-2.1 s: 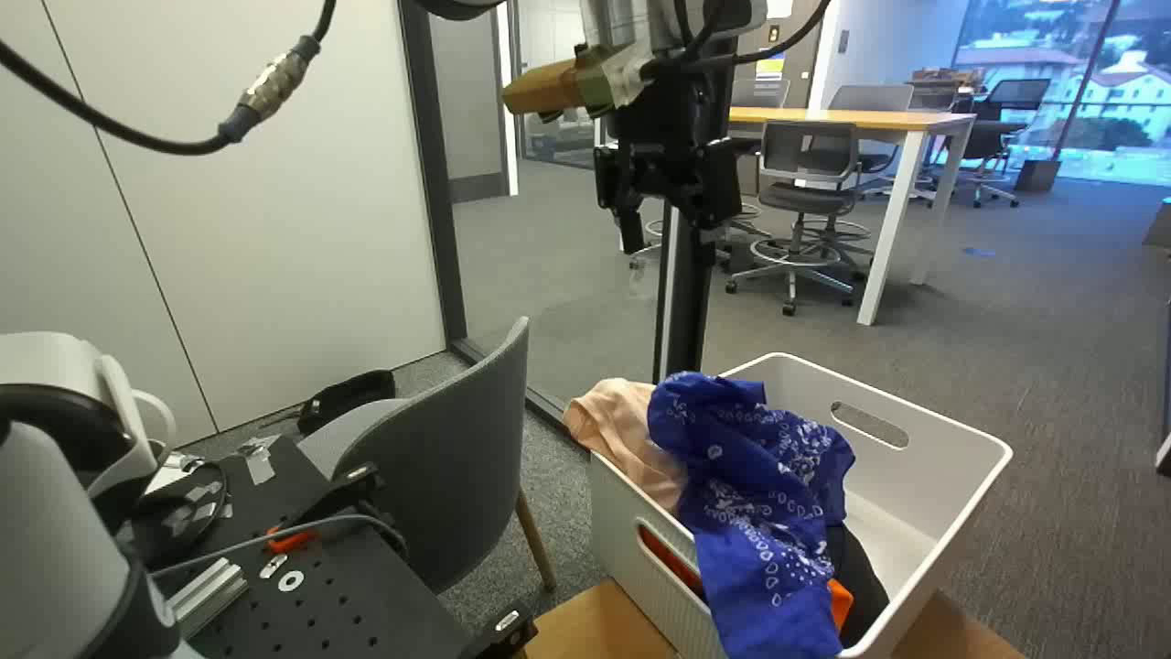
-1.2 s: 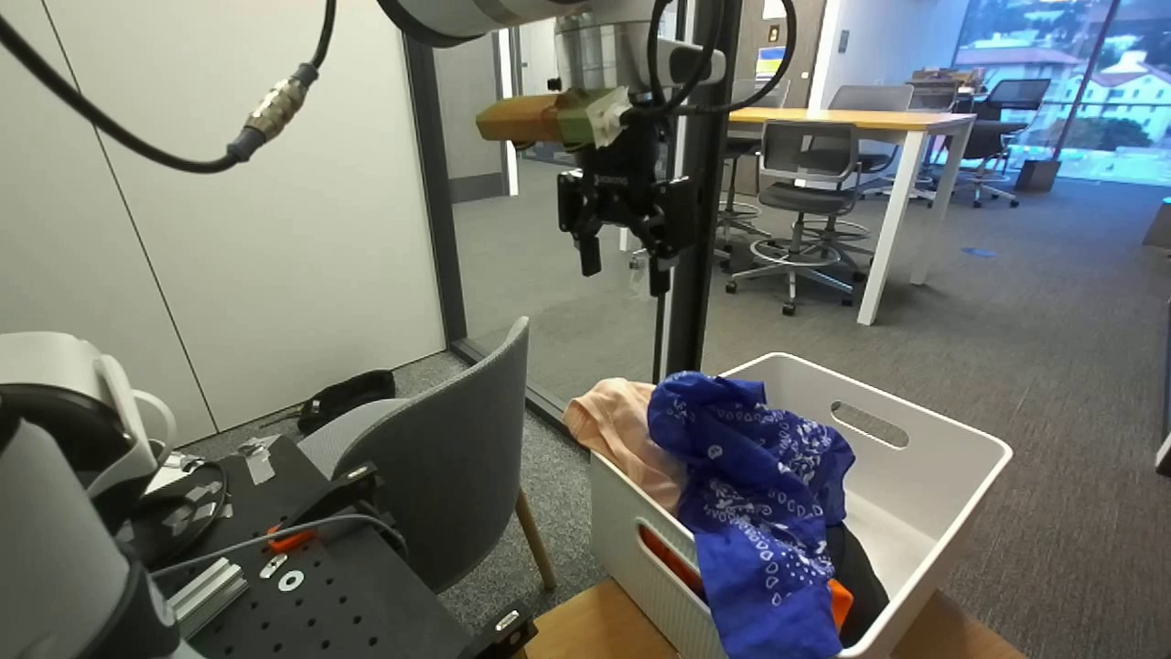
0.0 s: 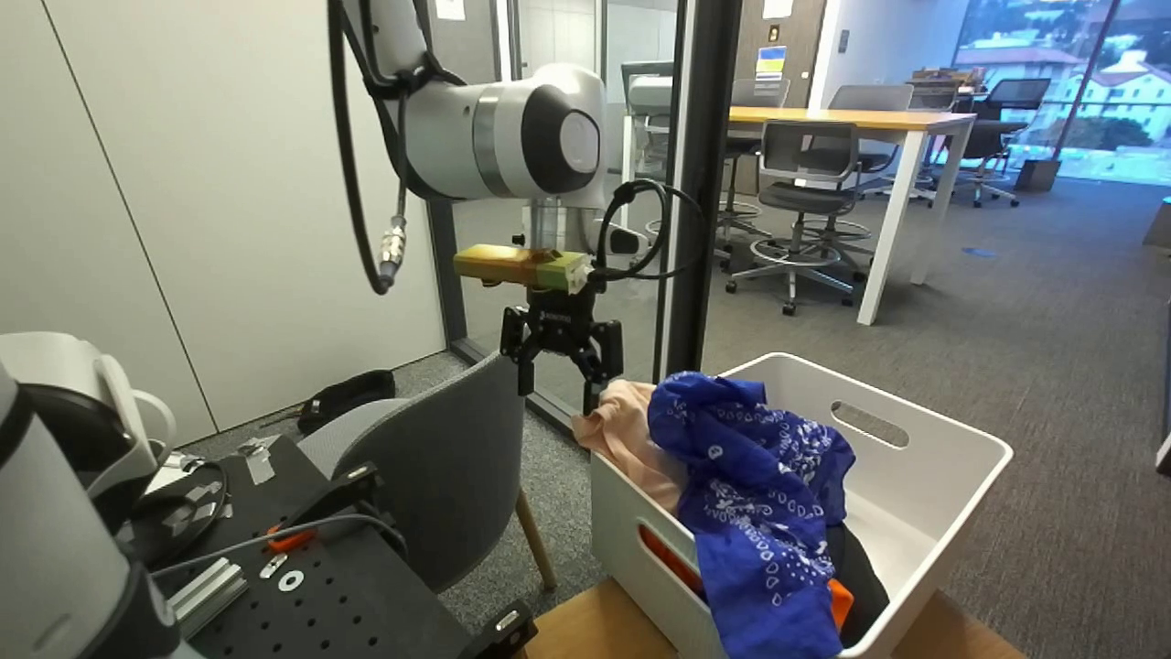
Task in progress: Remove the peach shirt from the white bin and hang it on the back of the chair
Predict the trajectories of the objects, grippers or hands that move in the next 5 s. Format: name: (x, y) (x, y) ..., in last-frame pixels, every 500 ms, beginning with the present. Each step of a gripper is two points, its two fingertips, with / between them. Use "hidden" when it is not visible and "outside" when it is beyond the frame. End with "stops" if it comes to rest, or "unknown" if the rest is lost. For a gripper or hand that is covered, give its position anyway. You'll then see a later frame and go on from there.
gripper: (589, 412)/(528, 396) (568, 386)/(505, 378) (602, 381)/(536, 386) (623, 396)/(558, 400) (633, 400)/(569, 402) (635, 403)/(572, 403) (637, 408)/(575, 407) (635, 411)/(579, 410) (619, 419)/(598, 419) (614, 419)/(608, 418) (627, 393)/(622, 392)

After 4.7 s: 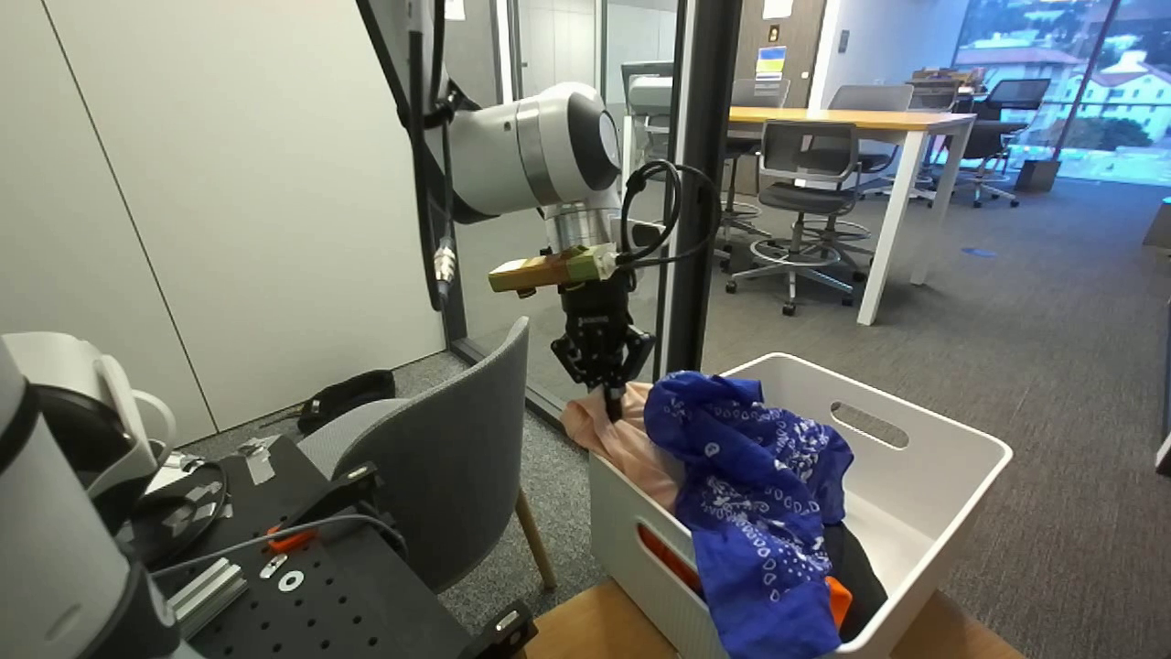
peach shirt: (657, 450) (665, 421) (681, 359) (670, 316) (658, 272) (646, 233) (631, 211) (616, 188) (598, 231) (578, 291) (554, 341)
blue patterned bandana: (756, 502) (761, 488) (779, 454) stops
gripper: (614, 418)/(609, 418) (643, 365)/(637, 364) (675, 253)/(669, 253) (683, 157)/(676, 157) (678, 98)/(671, 99) (611, 22)/(604, 23) outside outside (650, 68)/(643, 69) (624, 172)/(618, 172) (553, 199)/(547, 199)

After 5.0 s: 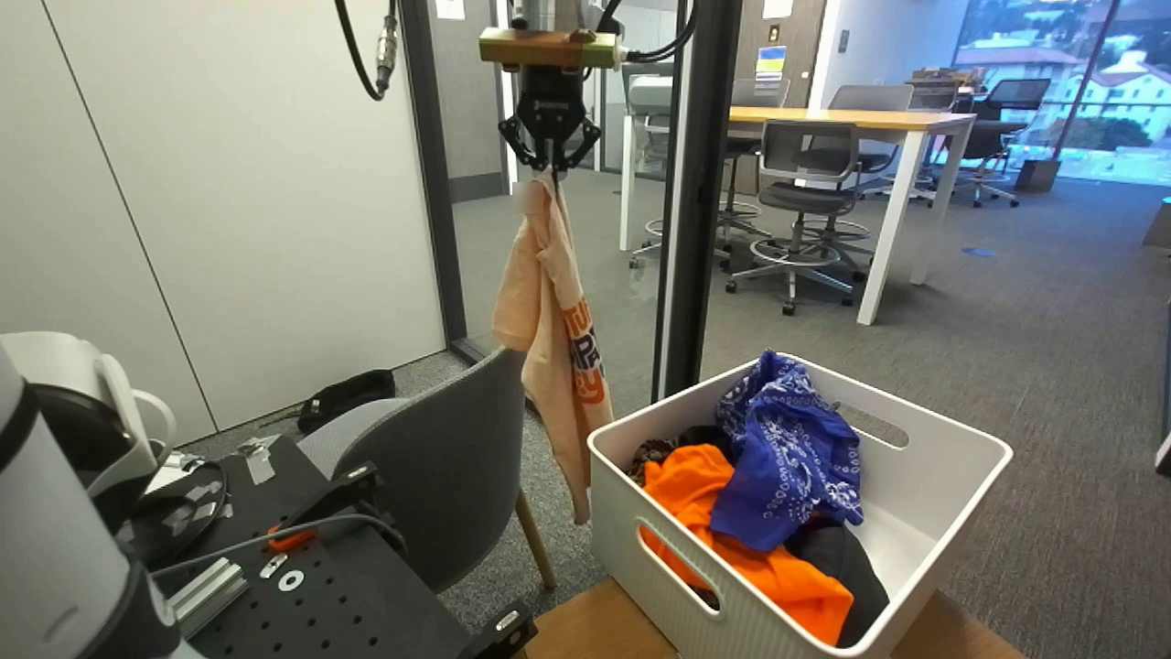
peach shirt: (554, 341) (505, 326) (500, 348) (496, 364) (495, 373) (506, 383) (514, 390) stops
gripper: (553, 199)/(547, 199) (491, 201)/(486, 201) (438, 258)/(433, 257) (402, 312)/(397, 311) (390, 343)/(386, 342) (412, 339)/(390, 334) (454, 327)/(406, 319) (497, 288)/(442, 278) (500, 248)/(435, 235) (491, 223)/(421, 206) (469, 214)/(396, 194)

